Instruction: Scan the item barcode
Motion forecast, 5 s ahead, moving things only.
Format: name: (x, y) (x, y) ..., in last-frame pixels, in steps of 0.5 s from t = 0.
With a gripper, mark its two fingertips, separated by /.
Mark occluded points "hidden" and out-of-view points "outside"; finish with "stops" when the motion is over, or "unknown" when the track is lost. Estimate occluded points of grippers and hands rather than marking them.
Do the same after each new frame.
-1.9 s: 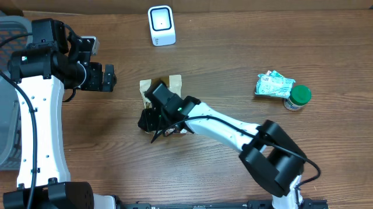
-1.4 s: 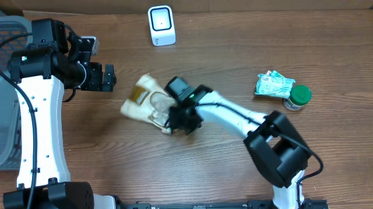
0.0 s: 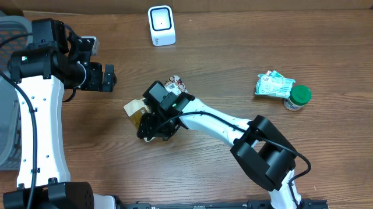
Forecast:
beige and brown snack pouch: (157, 106) (166, 100) (175, 93) (177, 91) (177, 91) (169, 96) (165, 103) stops
robot's left gripper: (85, 80)/(116, 80) (85, 80)/(116, 80) (85, 80)/(116, 80) (85, 80)/(116, 80) (85, 80)/(116, 80) (85, 79)/(116, 80) (96, 77)/(124, 78) (142, 85)/(142, 85) (158, 98)/(158, 98) (163, 99)/(163, 99) (162, 103)/(162, 103)
robot's right gripper: (142, 135)/(152, 135) (162, 125)/(173, 124) (189, 112)/(200, 113) (183, 93)/(198, 92) (177, 84)/(190, 82) (172, 96)/(184, 91) (170, 105)/(181, 100) (192, 92)/(200, 93) (189, 101)/(196, 103) (189, 105)/(196, 107) (181, 101)/(188, 103)

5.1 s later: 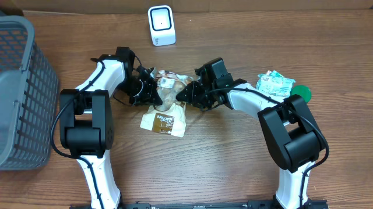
beige and brown snack pouch: (167, 103) (167, 103) (167, 103) (165, 102) (166, 101) (170, 101) (174, 100) (178, 92) (187, 86) (200, 81) hidden
robot's left gripper: (162, 103)/(162, 103) (161, 104)/(161, 104) (156, 105)/(156, 105) (156, 106)/(156, 106) (156, 106)/(156, 106) (157, 106)/(157, 106) (143, 92)/(144, 92) (91, 59)/(94, 58) (74, 63)/(103, 57) (68, 66)/(98, 60) (65, 66)/(97, 60)
robot's right gripper: (178, 98)/(184, 100) (179, 97)/(187, 100) (179, 101)/(188, 105) (161, 98)/(171, 100) (164, 100)/(172, 102) (171, 101)/(173, 102) (174, 99)/(176, 100) (177, 90)/(178, 89) (190, 87)/(192, 86) (200, 90)/(202, 89) (204, 38)/(209, 36)

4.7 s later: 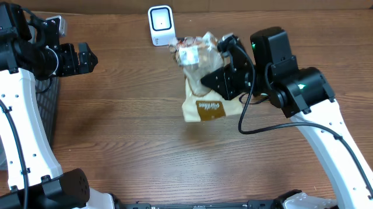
beige and brown snack pouch: (206, 78) hidden hidden (188, 19) (181, 18) (177, 16) (177, 15) (179, 13) (196, 24) (237, 59) (272, 88)
robot's right gripper: (206, 79)/(209, 77) (197, 19)/(201, 17) (185, 9)/(187, 6) (190, 19)/(191, 16) (184, 17)/(185, 14) (183, 14)/(183, 11) (179, 14)/(180, 12) (182, 15)/(183, 13) (197, 4)/(199, 1) (243, 66)/(247, 64) (269, 88)/(273, 88)

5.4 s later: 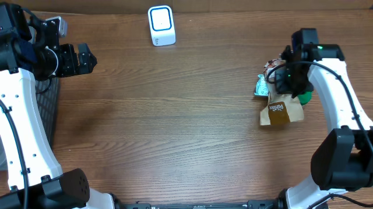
beige and brown snack pouch: (281, 93) (266, 120) (256, 132) (254, 135) stops
teal wipes packet: (274, 86) (269, 98) (267, 101) stops
robot's right gripper: (279, 90)/(287, 90) (277, 86)/(305, 88) (283, 62)/(316, 66) (290, 91)/(326, 93) (289, 95)/(326, 96) (282, 79)/(320, 73) (264, 105)/(298, 93) (261, 116)/(294, 105) (256, 119)/(286, 110) (252, 122)/(280, 115) (252, 122)/(280, 115)

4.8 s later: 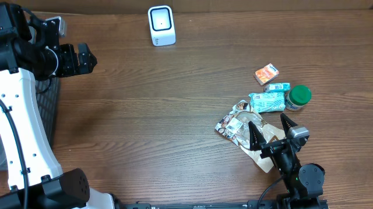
robot's left gripper: (65, 67)/(96, 61) (65, 67)/(96, 61) (67, 66)/(99, 61) (120, 63)/(153, 74) (112, 45)/(150, 62) (108, 79)/(144, 94) (107, 110)/(141, 121) (114, 118)/(145, 129) stops

